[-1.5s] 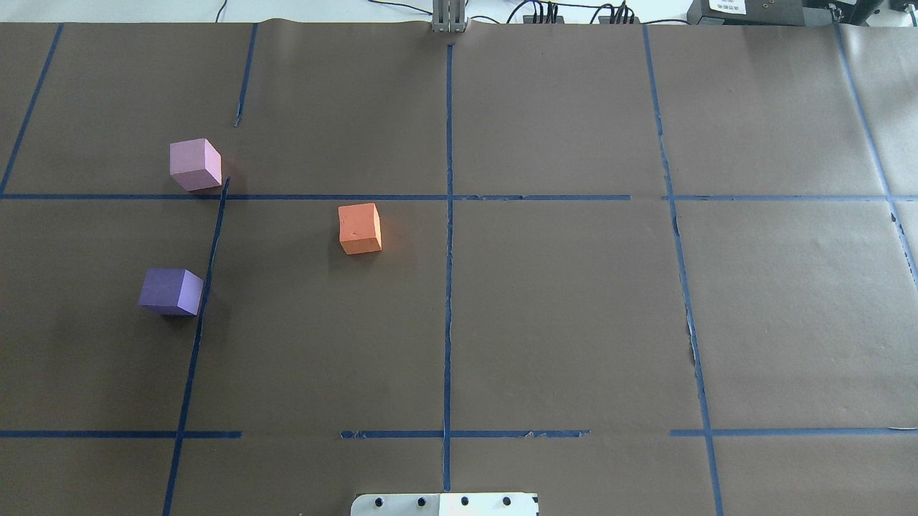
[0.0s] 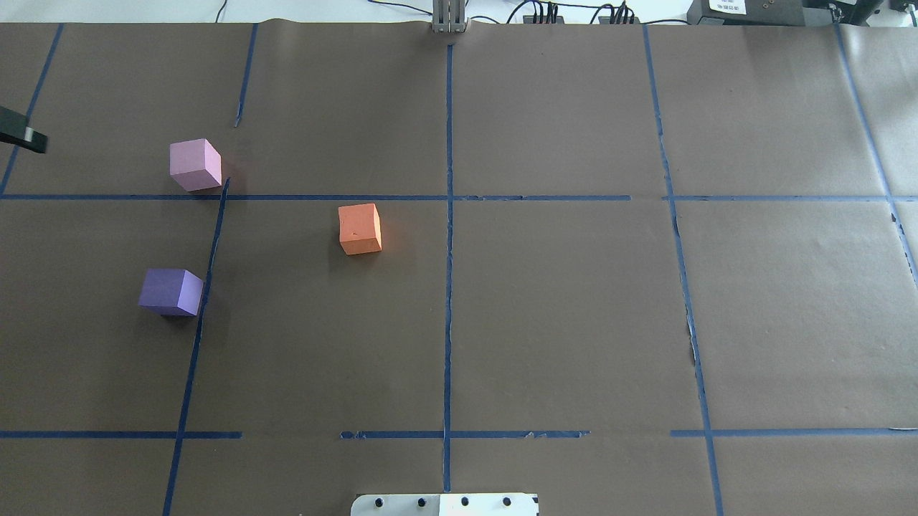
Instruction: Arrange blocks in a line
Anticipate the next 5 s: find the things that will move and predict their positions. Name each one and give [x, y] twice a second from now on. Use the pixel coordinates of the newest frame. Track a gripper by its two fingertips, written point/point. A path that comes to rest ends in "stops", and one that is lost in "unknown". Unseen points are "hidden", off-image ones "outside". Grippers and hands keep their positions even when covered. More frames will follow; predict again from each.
orange block: [360, 228] [360, 228] [360, 228] [360, 228] [360, 228] [360, 228] [360, 228] [360, 228] [322, 223] [267, 217] [219, 211]
robot's left gripper: outside/[40, 146] [196, 192]/[260, 193] [305, 217]/[363, 212] [341, 226]/[395, 219] [330, 211]/[383, 207] [324, 214]/[376, 210] [333, 229]/[385, 225] [335, 238]/[385, 234] [346, 226]/[376, 222] [289, 222]/[321, 220] [200, 211]/[230, 212]

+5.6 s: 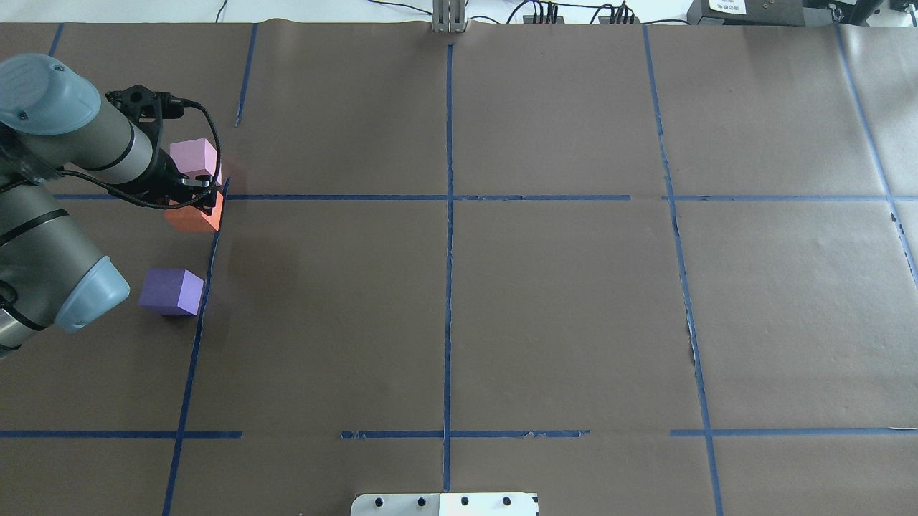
orange block: [194, 208] [186, 220] [179, 220] [180, 224] stops
robot's left gripper: [180, 210]/[209, 211] [171, 227]/[200, 227] [165, 225]/[193, 225] [160, 225]/[195, 225] [148, 215]/[201, 217] [107, 147]/[164, 153] outside/[23, 75] outside outside stops

